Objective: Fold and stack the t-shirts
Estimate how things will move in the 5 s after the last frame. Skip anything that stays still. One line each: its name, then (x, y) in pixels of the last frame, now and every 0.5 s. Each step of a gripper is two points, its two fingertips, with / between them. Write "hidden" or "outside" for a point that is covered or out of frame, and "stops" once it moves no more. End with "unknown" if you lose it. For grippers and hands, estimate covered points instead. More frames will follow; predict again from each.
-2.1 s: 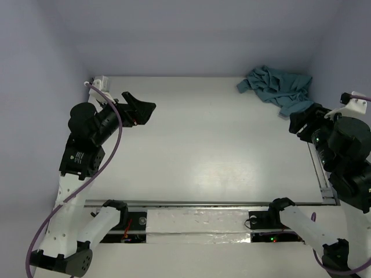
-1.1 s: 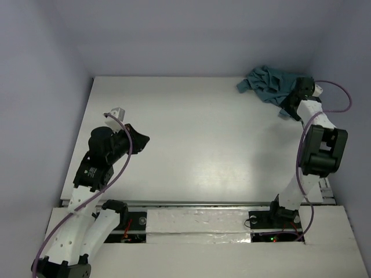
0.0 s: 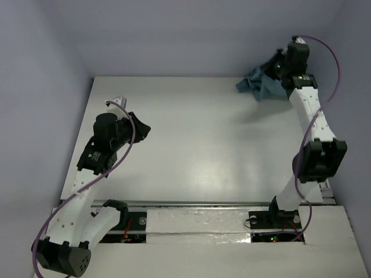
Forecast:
teal t-shirt: (269, 82) (217, 94) (219, 120) (223, 138) (226, 154) (226, 154) (226, 154) (225, 153) (223, 151) (197, 134) (198, 136)
robot's left gripper: (146, 128)/(150, 127) (139, 118)/(142, 116) (141, 121)/(144, 120) (192, 164)/(194, 165) (242, 206)/(246, 211) (238, 219)/(241, 225) (234, 210)/(239, 218) (226, 207)/(227, 208) (181, 123)/(183, 123) (140, 57)/(143, 56) (136, 125)/(154, 119)
robot's right gripper: (264, 66)/(264, 66) outside (228, 59)/(228, 59) (245, 73)/(247, 74) (279, 91)/(279, 91) (273, 97)/(274, 98) (269, 99)/(270, 100) (265, 109)/(266, 110) (260, 132)/(268, 138) (261, 140)/(269, 147) (250, 141)/(259, 146)

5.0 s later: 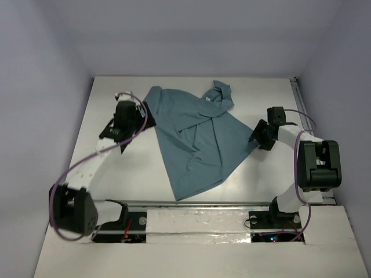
teal t-shirt: (198, 136) (195, 135) (186, 131) (188, 122) (188, 122) stops
robot's left gripper: (136, 126)/(154, 120) (154, 157)/(165, 153) (179, 94)/(187, 92) (152, 127)/(158, 126) (140, 177)/(156, 164) (146, 161)/(147, 160) (136, 125)/(138, 124) (151, 163)/(159, 157) (147, 169)/(153, 162) (148, 165)/(151, 159) (148, 160)/(149, 159)
robot's right gripper: (250, 141)/(259, 146) (232, 155)/(232, 155) (172, 169)/(187, 165) (223, 137)/(224, 138) (228, 144)/(230, 144) (226, 144)/(228, 144) (223, 139)/(225, 140) (221, 139)/(223, 139) (220, 141)/(222, 141) stops

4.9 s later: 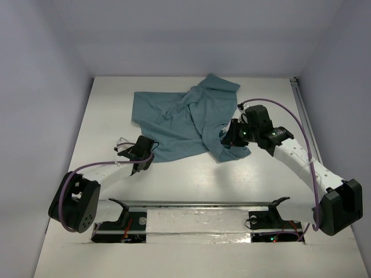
teal t-shirt: (190, 120) (189, 119) (188, 118) (188, 116) (188, 116) (201, 111) (194, 113) (187, 114) stops
robot's left gripper: (148, 161)/(150, 158) (138, 138)/(139, 137) (137, 145)/(138, 144) (136, 136)/(137, 135) (131, 136)/(133, 135) (106, 111)/(107, 110) (111, 113)/(113, 112) (115, 106)/(117, 105) (117, 107)/(118, 106) (117, 107)/(118, 106) (115, 105)/(116, 104)
robot's right gripper: (221, 142)/(223, 142) (228, 142)/(228, 142) (204, 151)/(212, 152) (205, 154)/(209, 155) (205, 145)/(205, 145) (272, 98)/(272, 98) (264, 113)/(267, 116) (221, 151)/(228, 155) (215, 145)/(219, 148) (218, 145)/(218, 145) (232, 130)/(232, 130)

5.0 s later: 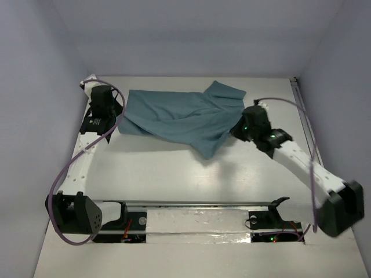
teal t-shirt: (185, 116) (202, 98) (209, 103) (200, 113) (208, 64) (194, 83) (191, 120) (191, 118) (191, 111) stops
robot's left gripper: (115, 105)/(116, 104) (69, 46)/(70, 45) (59, 25)/(60, 23) (118, 43)/(119, 42) outside (118, 109)/(119, 108) (124, 149)/(124, 148) (120, 137)/(121, 136) (121, 123)/(122, 122) (118, 122)/(125, 115) (117, 133)/(122, 128)
robot's right gripper: (232, 129)/(232, 129) (339, 49)/(339, 49) outside (282, 19)/(282, 19) outside (268, 112)/(268, 112) (258, 154)/(258, 154) (260, 138)/(260, 138) (258, 103)/(258, 103) (250, 88)/(255, 91) (255, 119)/(255, 119)

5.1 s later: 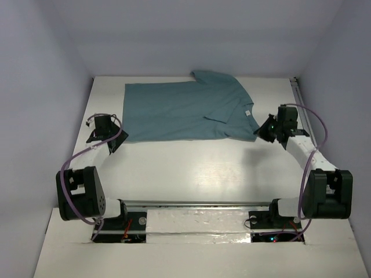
teal t-shirt: (191, 109) (191, 109) (191, 109) (192, 111) (196, 121) (200, 129) stops
robot's left gripper: (118, 144)/(125, 137) (121, 142)/(125, 137) (122, 139)/(122, 138) (120, 141)/(121, 140) (118, 162)/(125, 154) (124, 138)/(127, 135) (152, 144)/(153, 144) (148, 148)/(149, 147) (147, 150)/(148, 149) (146, 151)/(147, 151) (145, 148)/(146, 147)
robot's right gripper: (254, 132)/(254, 132) (251, 141)/(256, 146) (256, 137)/(257, 138) (262, 138)/(262, 138) (271, 159)/(272, 161) (260, 143)/(260, 143) (236, 143)/(240, 146) (236, 146)/(239, 148) (238, 139)/(238, 139) (225, 122)/(225, 122) (214, 118)/(221, 120)

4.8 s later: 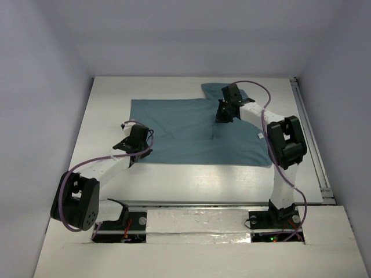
teal t-shirt: (200, 129) (200, 129) (200, 129) (200, 131) (200, 131) (200, 131) (200, 131) (200, 131) (200, 134) (205, 142) (205, 143)
robot's left gripper: (145, 151)/(146, 150) (149, 144)/(150, 143) (155, 155)/(156, 154) (149, 164)/(152, 162) (150, 142)/(155, 139) (138, 172)/(144, 165) (139, 165)/(143, 161) (142, 165)/(142, 164) (140, 167)/(141, 166) (137, 172)/(147, 163) (137, 130)/(143, 126)
robot's right gripper: (218, 120)/(218, 120) (222, 121)/(222, 121) (224, 158)/(224, 158) (227, 168)/(227, 168) (222, 152)/(222, 153) (232, 162)/(238, 165) (243, 165)/(249, 172) (244, 163)/(248, 167) (246, 165)/(246, 165) (242, 177)/(253, 187) (244, 136)/(244, 136)

